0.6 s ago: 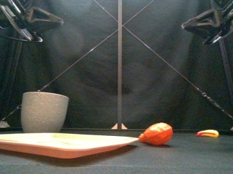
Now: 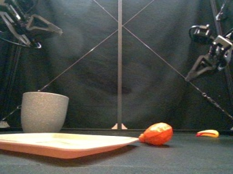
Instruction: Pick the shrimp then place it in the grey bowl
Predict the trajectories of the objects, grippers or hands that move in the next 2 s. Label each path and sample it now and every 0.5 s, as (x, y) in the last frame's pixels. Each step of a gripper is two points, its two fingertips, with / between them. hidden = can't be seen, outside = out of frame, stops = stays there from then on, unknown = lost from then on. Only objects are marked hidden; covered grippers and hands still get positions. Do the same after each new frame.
left gripper: (62, 32)/(61, 34) (62, 33)/(61, 36) (62, 35)/(60, 37) (61, 36)/(60, 38) (61, 37)/(60, 39)
right gripper: (186, 79)/(187, 81) (193, 89)/(196, 93) (200, 100)/(204, 106) (204, 115)/(208, 118) (208, 130)/(212, 130)

